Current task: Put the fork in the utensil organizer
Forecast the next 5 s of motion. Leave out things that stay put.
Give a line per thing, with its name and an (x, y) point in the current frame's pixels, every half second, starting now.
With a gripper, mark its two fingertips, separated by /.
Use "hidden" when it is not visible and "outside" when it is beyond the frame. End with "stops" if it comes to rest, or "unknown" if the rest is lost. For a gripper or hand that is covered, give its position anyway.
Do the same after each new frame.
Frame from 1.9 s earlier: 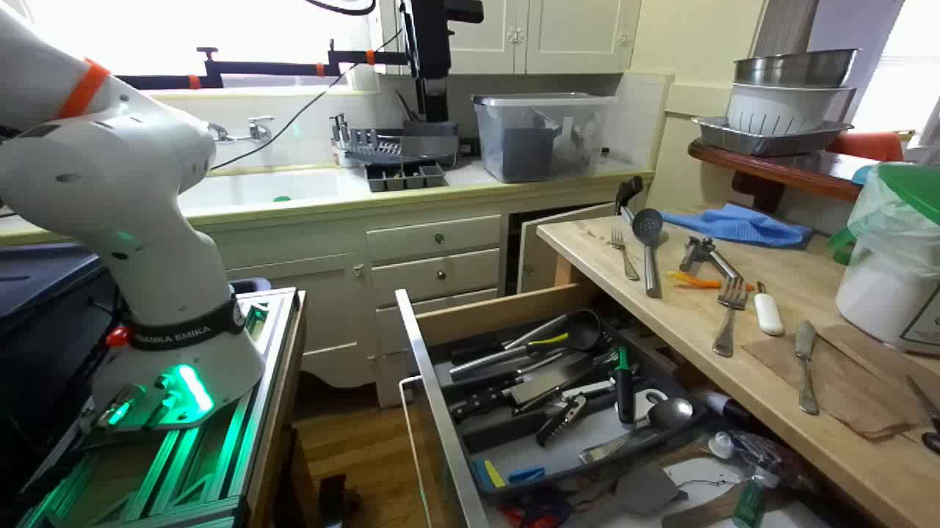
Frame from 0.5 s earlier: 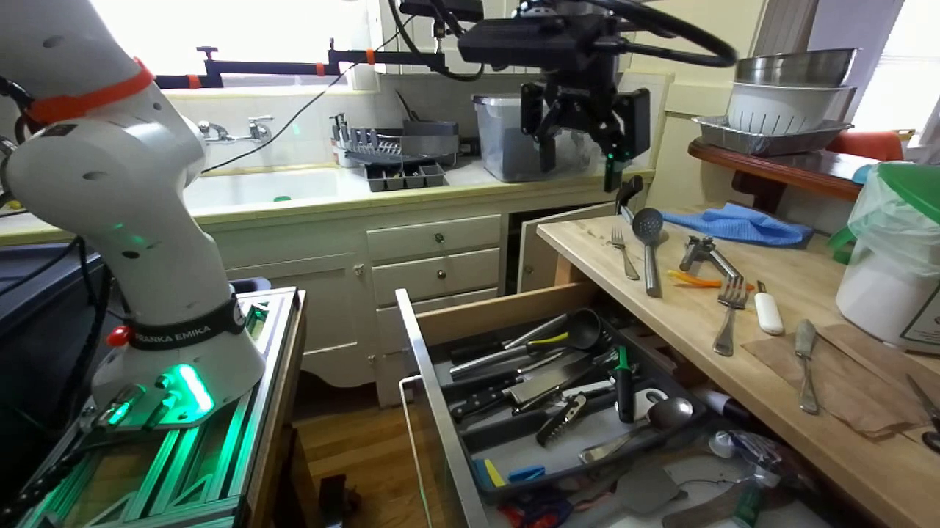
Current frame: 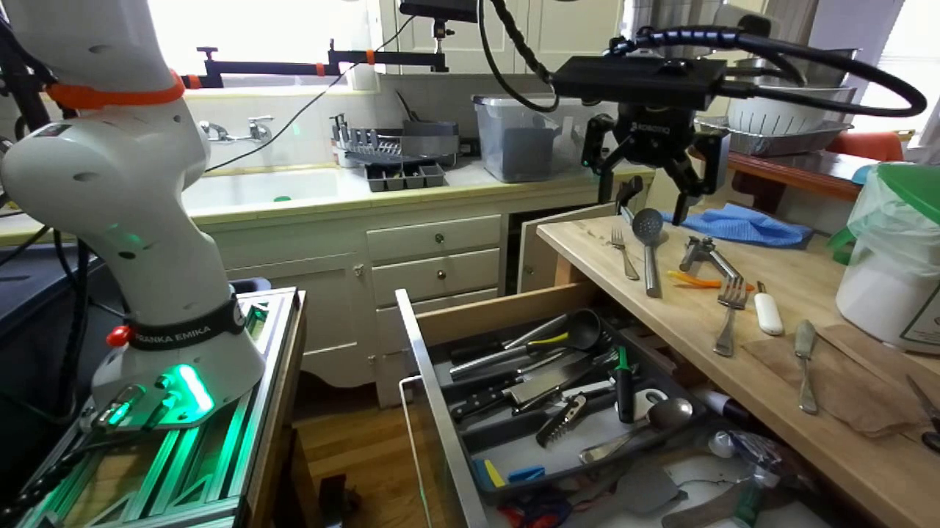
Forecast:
large silver fork: (728, 315) (728, 315) (728, 315) (728, 315) (728, 315) (728, 315) (728, 315) (729, 315) (729, 315) (730, 315) (761, 264)
gripper: (676, 224)/(607, 205) (686, 222)/(614, 204) (710, 242)/(642, 227) (737, 270)/(670, 251) (757, 279)/(689, 263) (753, 294)/(689, 278) (755, 307)/(696, 292) (743, 310)/(711, 302) (739, 310)/(715, 304) (732, 317)/(719, 313) (765, 270)/(757, 269)

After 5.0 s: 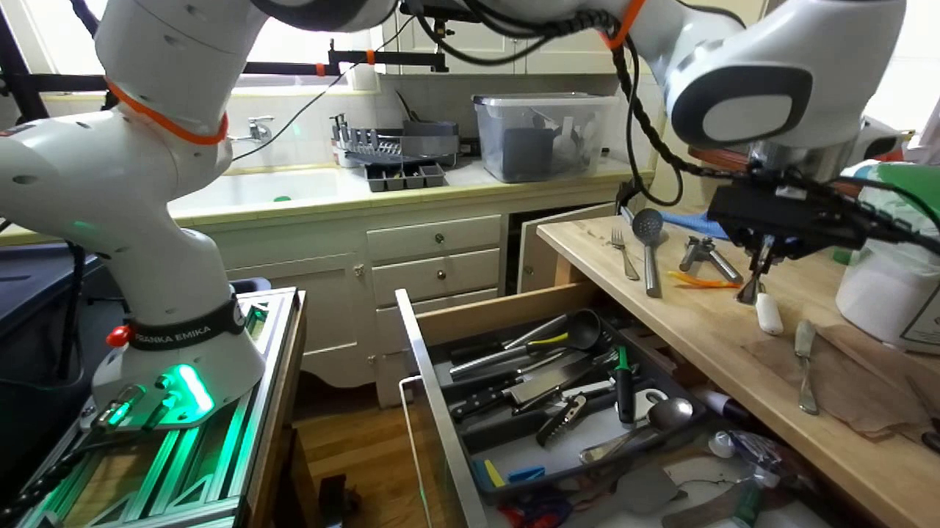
large silver fork: (761, 264) (727, 227) (674, 217) (649, 241) (599, 312) (597, 339) (598, 365) (620, 382) (635, 391) (639, 398) (636, 411)
gripper: (765, 270)/(757, 269) (727, 228)/(719, 225) (684, 219)/(678, 215) (652, 245)/(647, 241) (600, 315)/(596, 311) (596, 329)/(592, 325) (591, 371)/(587, 367) (612, 400)/(608, 396) (635, 396)/(630, 393) (628, 401)/(624, 396) (622, 410)/(618, 406)

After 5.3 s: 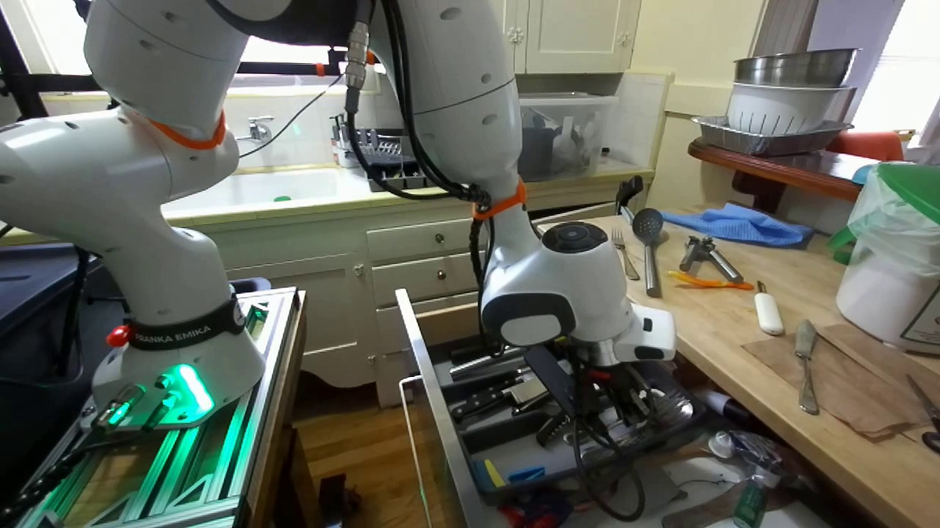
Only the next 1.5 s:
gripper: (628, 421)/(624, 417) (634, 430)/(630, 425) (636, 432)/(631, 427) (647, 435)/(624, 412)

